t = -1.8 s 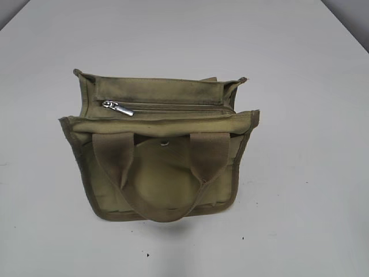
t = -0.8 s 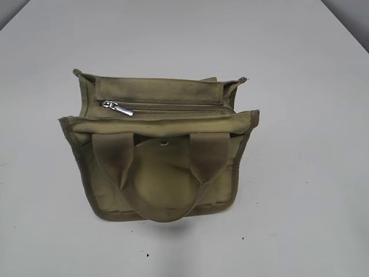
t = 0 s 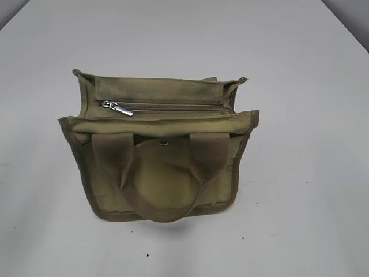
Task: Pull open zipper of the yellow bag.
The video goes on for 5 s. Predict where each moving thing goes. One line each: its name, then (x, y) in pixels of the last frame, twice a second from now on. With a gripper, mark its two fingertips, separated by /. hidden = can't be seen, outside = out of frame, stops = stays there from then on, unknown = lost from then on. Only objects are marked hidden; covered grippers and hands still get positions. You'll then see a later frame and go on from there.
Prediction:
yellow canvas bag: (160, 146) (160, 146) (161, 146) (162, 145) (163, 145) (164, 145) (165, 145) (166, 146) (167, 147) (168, 149) (168, 150)
robot's left gripper: outside (45, 81)/(56, 66) (100, 94)/(115, 83) (125, 83)/(126, 82) (127, 80)/(128, 79) (127, 80)/(128, 79) (127, 80)/(128, 79) (129, 77)/(131, 76) (131, 80)/(133, 79) (133, 86)/(134, 85) (134, 88)/(135, 87)
robot's right gripper: outside (351, 77)/outside (200, 69)/(213, 49) (129, 80)/(140, 59) (120, 104)/(130, 83) (125, 114)/(133, 94) (137, 111)/(137, 111) (152, 117)/(152, 117) (155, 109)/(155, 109) (159, 132)/(166, 108) (176, 153)/(182, 129)

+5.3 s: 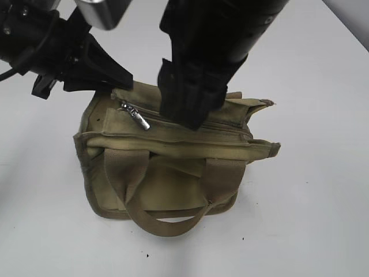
yellow canvas bag: (168, 151) (168, 152) (168, 152) (166, 150) (167, 150) (172, 153) (175, 157) (170, 158) (166, 158) stops
robot's left gripper: (134, 89)/(135, 88) (134, 90)/(135, 89) (134, 91)/(135, 89) (131, 92)/(132, 91) (131, 92)/(133, 91) (135, 90)/(137, 89) (124, 101)/(125, 100) (117, 103)/(118, 102) (68, 87)/(82, 85) outside outside
robot's right gripper: (169, 119)/(173, 88) (150, 132)/(160, 103) (129, 123)/(142, 96) (131, 129)/(141, 109) (149, 124)/(149, 123) (177, 109)/(177, 109) (248, 122)/(248, 122) (281, 130)/(282, 129) (292, 123)/(325, 101) outside outside

